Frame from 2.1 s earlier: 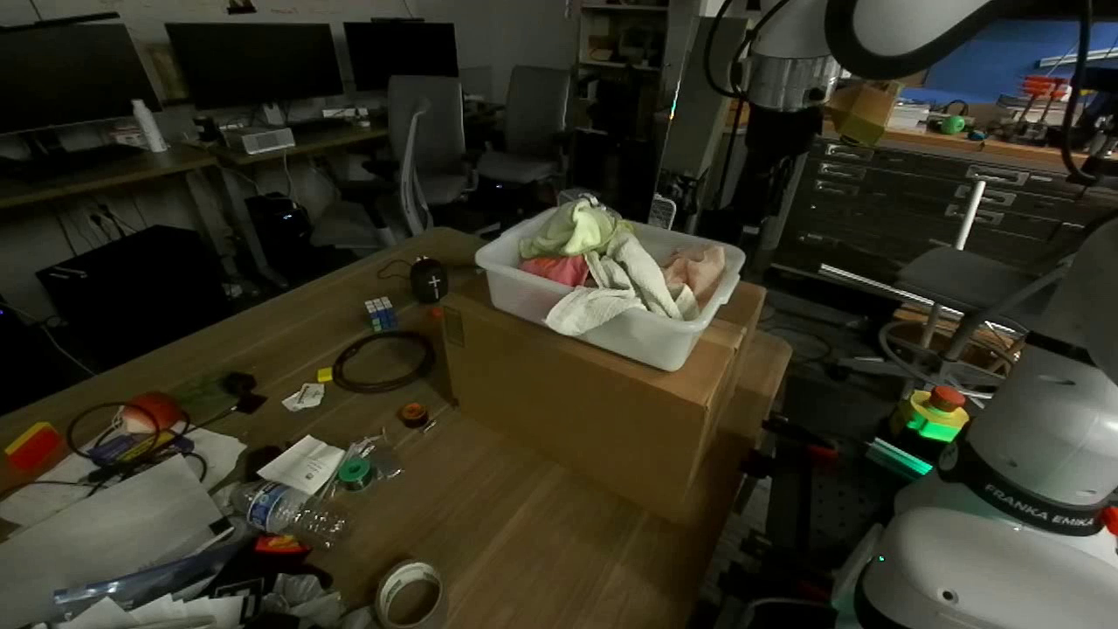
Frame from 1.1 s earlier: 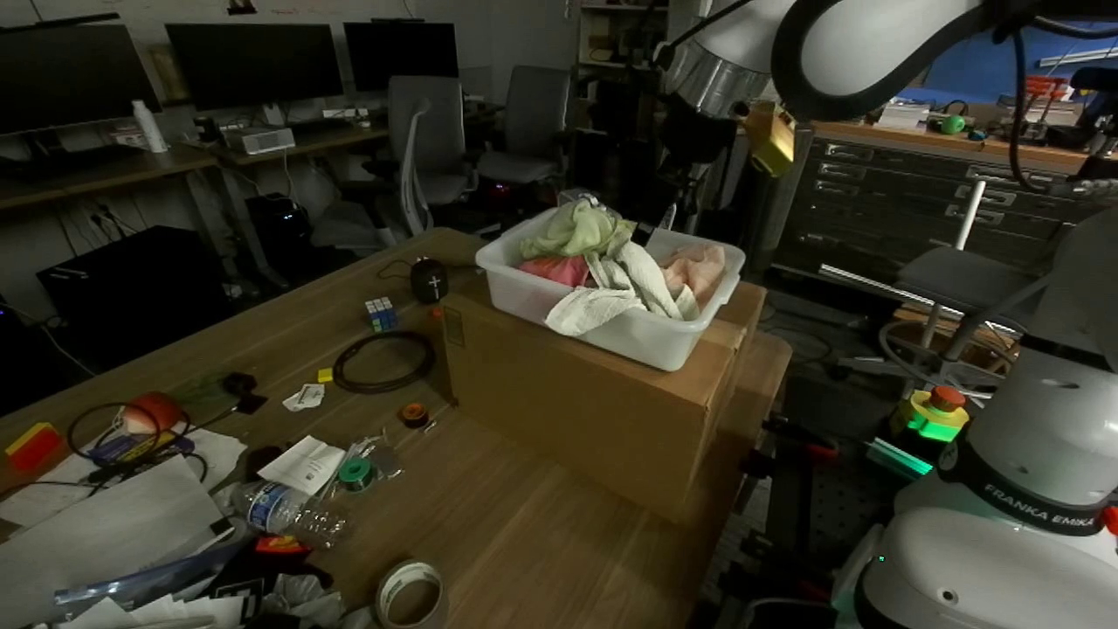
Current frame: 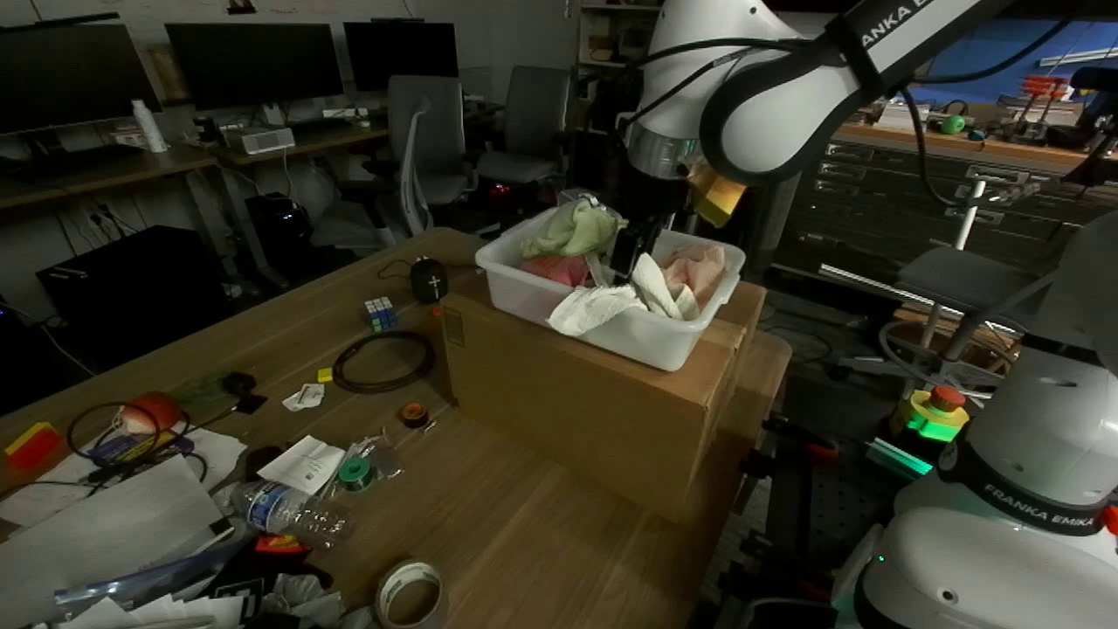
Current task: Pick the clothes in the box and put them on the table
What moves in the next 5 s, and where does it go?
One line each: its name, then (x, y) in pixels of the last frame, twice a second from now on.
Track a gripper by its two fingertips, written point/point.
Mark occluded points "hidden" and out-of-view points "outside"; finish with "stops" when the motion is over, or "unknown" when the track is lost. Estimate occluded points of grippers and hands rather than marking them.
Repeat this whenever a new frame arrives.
white towel: (624, 292) (627, 288) (624, 264) (620, 201) (611, 163) (576, 173) (521, 242) (492, 391) (496, 576) (501, 568) (501, 568)
gripper: (641, 255)/(620, 284) (632, 267)/(623, 278) (633, 227)/(631, 229) (636, 135)/(632, 136) (633, 31)/(628, 31) (581, 79)/(577, 80) (513, 131)/(510, 132) (491, 223)/(490, 228) (504, 235)/(512, 280) (567, 169)/(555, 222) (630, 173)/(604, 209)

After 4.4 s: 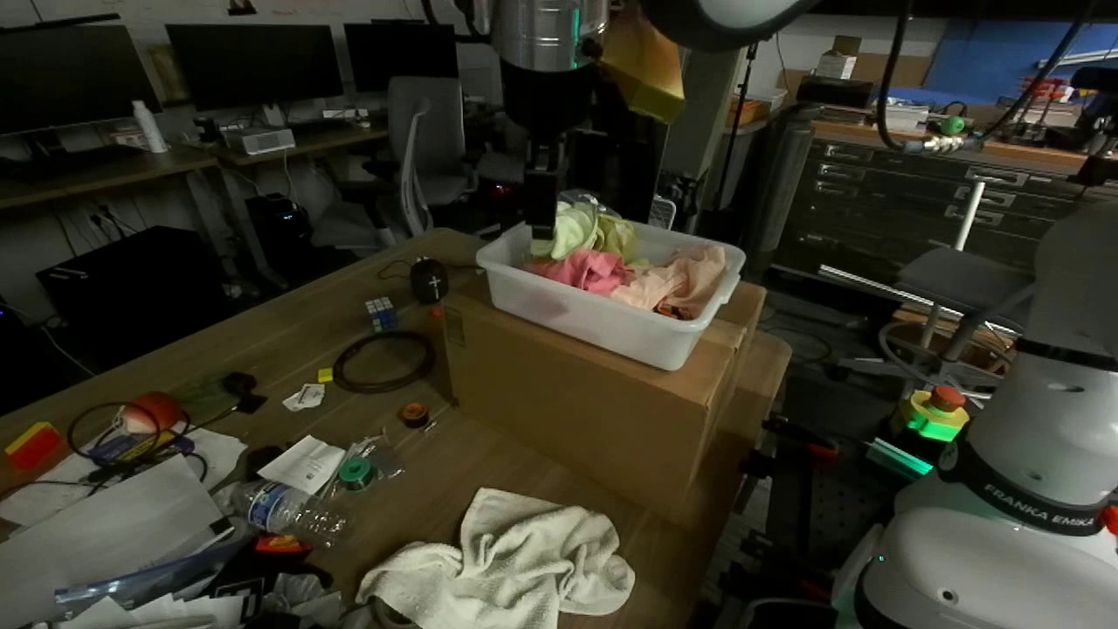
pink shirt: (580, 274) (580, 274) (580, 274) (580, 274) (580, 274) (579, 273) (575, 264) (562, 232) (549, 200) (550, 258) (554, 331)
pale green cloth: (564, 232) (564, 232) (564, 234) (563, 235) (562, 237) (562, 238) (563, 226) (563, 177) (564, 127) (548, 155) (529, 195)
gripper: (547, 172)/(541, 230) (625, 171)/(600, 210) (618, 180)/(593, 209) (592, 204)/(574, 233) (585, 234)/(569, 264) (582, 243)/(568, 268) (576, 249)/(571, 256) (576, 213)/(572, 217) (575, 138)/(569, 140) (556, 154)/(550, 155) (543, 214)/(540, 216)

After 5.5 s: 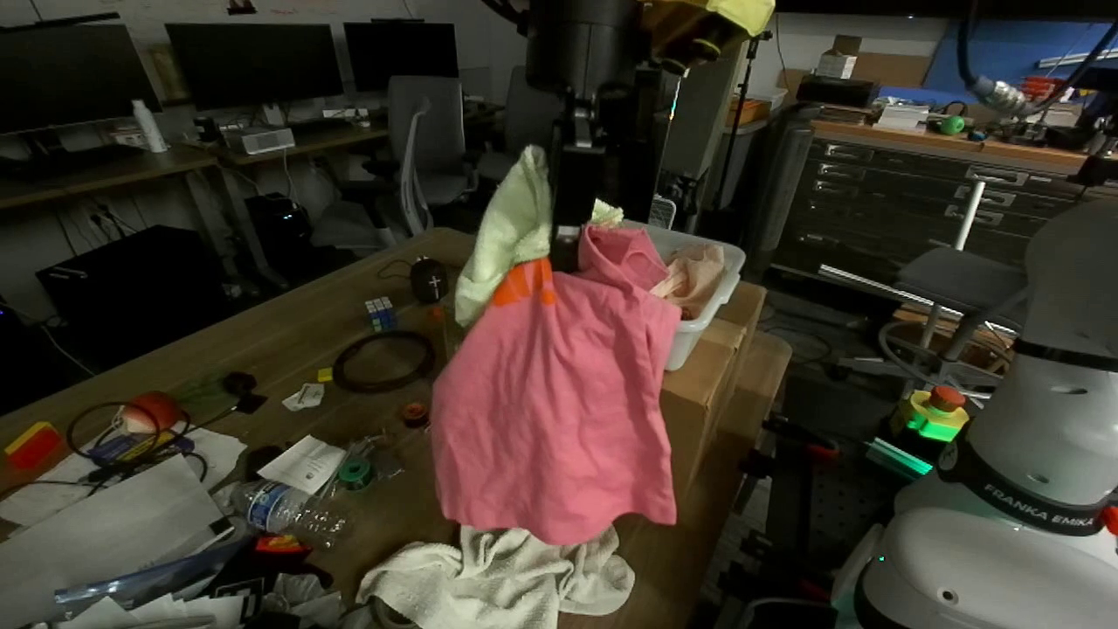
pink shirt: (557, 398) (555, 492) (552, 585) (552, 598) stops
pale green cloth: (512, 232) (518, 375) (525, 518) (526, 536) stops
lime green cloth: hidden hidden (592, 250) (592, 250) (592, 250) (592, 250) (592, 249) (591, 247) (591, 245) (574, 229) (547, 204)
peach printed shirt: (660, 283) (660, 283) (660, 283) (660, 283) (660, 283) (660, 284) (655, 283) (646, 278) (636, 274) (621, 236) (601, 175)
gripper: (561, 261)/(562, 265) (551, 235)/(559, 260) (611, 212)/(600, 247) (667, 241)/(639, 269) (679, 262)/(645, 284) (664, 267)/(632, 290) (663, 279)/(633, 305) (648, 291)/(634, 303) (634, 278)/(629, 281) (629, 190)/(622, 192) (621, 113)/(612, 113)

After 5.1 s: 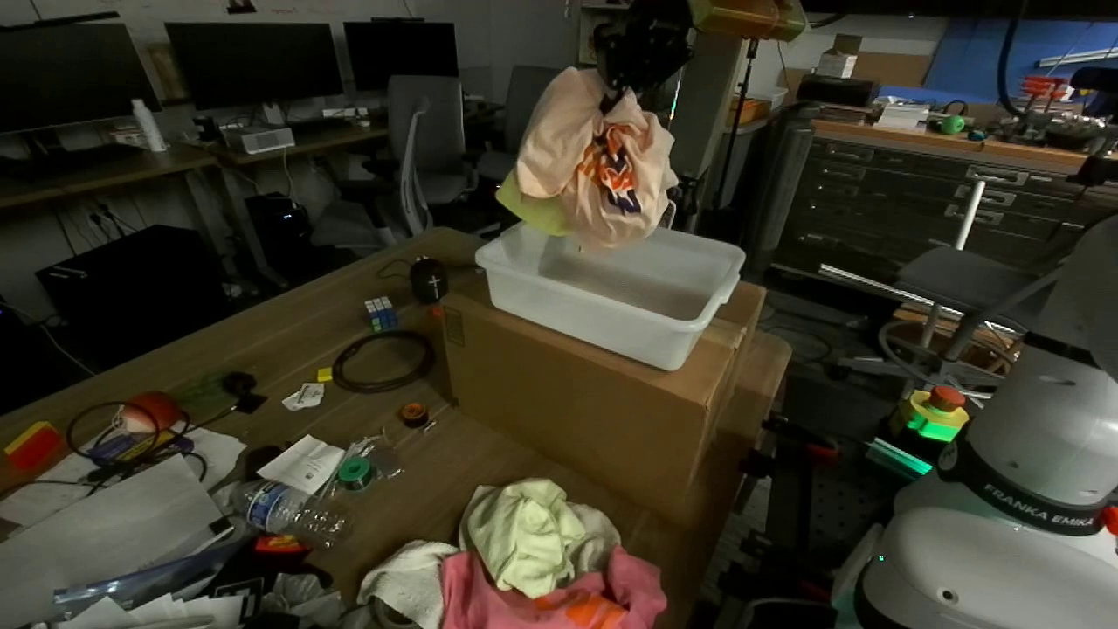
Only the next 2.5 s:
lime green cloth: (540, 197) (509, 230) (468, 285) (439, 370) (437, 448) (438, 526)
peach printed shirt: (596, 159) (576, 198) (566, 252) (556, 306) (554, 402) (553, 501)
gripper: (616, 112)/(608, 112) (590, 145)/(583, 148) (567, 181)/(564, 187) (538, 219)/(540, 228) (505, 205)/(514, 238) (566, 161)/(561, 215)

